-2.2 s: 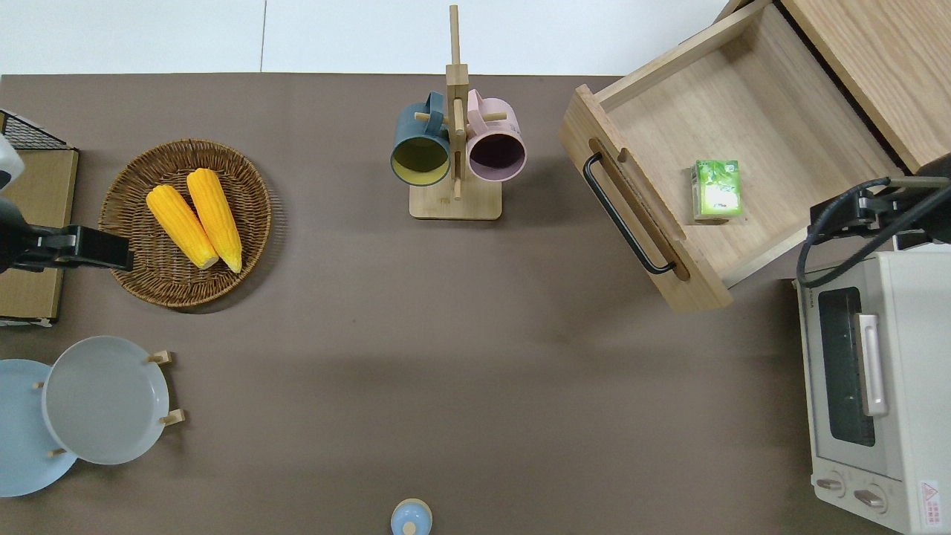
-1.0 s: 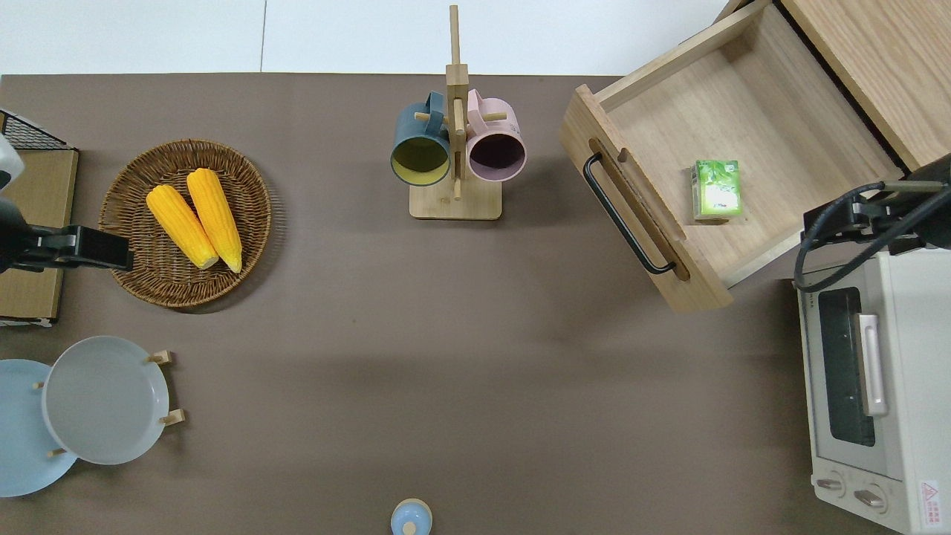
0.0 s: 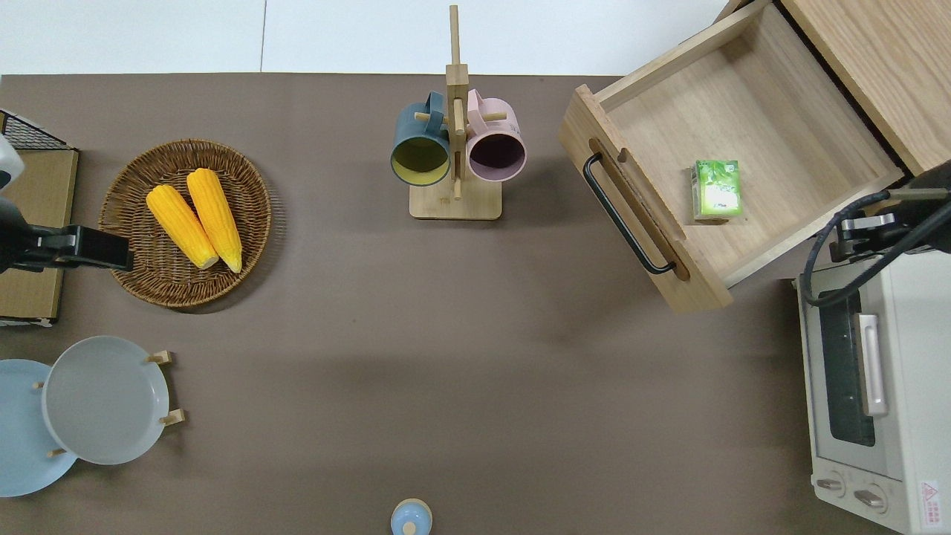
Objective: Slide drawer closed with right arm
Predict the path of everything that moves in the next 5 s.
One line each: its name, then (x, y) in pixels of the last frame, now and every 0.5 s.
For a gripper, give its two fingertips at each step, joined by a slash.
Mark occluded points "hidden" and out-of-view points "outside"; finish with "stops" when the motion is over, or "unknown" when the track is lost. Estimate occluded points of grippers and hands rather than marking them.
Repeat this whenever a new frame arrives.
wooden drawer with black handle: (725, 160) (725, 160) (725, 160) (725, 160) (725, 160) (725, 160) (725, 160) (725, 160) (725, 160) (735, 155) (752, 145)
robot's right gripper: (848, 255)/(848, 255) (868, 266)/(868, 266) (856, 284)/(856, 284) (749, 275)/(749, 275) (649, 262)/(649, 262) (611, 260)/(611, 260) (595, 252)/(595, 252) (578, 252)/(578, 252) (585, 236)/(585, 236) (581, 229)/(581, 229) (598, 216)/(598, 216)

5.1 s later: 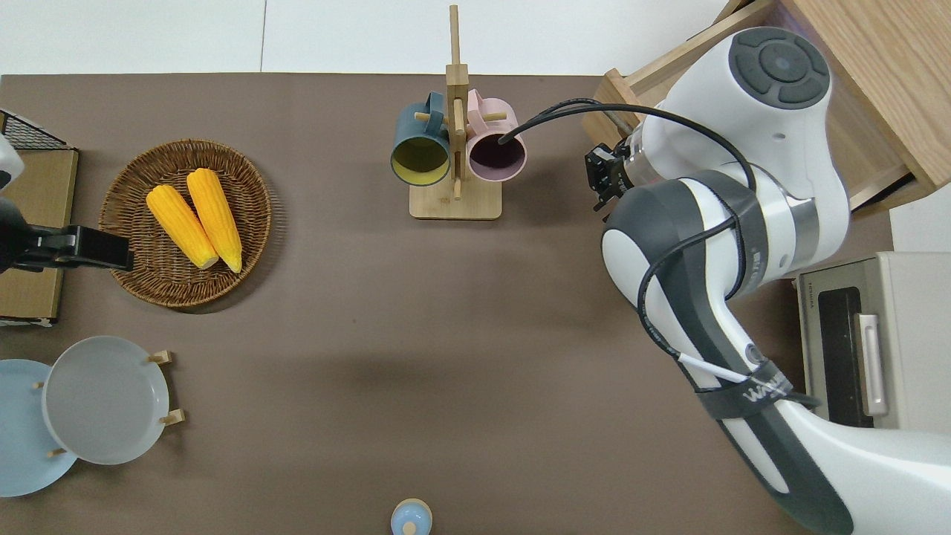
wooden drawer with black handle: (756, 143) (799, 117) (841, 91) (882, 67) (893, 59) stops
robot's right gripper: (608, 212)/(608, 212) (660, 195)/(660, 195) (711, 186)/(711, 186) (758, 183)/(758, 183) (774, 187)/(774, 187) (776, 190)/(776, 190) (758, 189)/(758, 189) (689, 199)/(689, 199) (699, 230)/(699, 230) (769, 266)/(769, 266) (797, 284)/(795, 284)

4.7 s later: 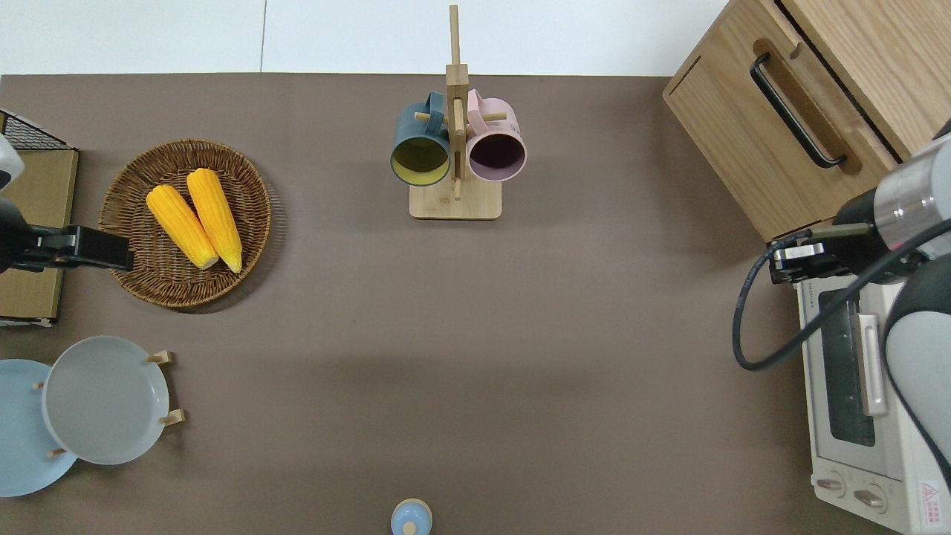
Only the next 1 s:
robot's right gripper: (786, 275)/(786, 275) (802, 284)/(791, 285) (855, 279)/(771, 283)

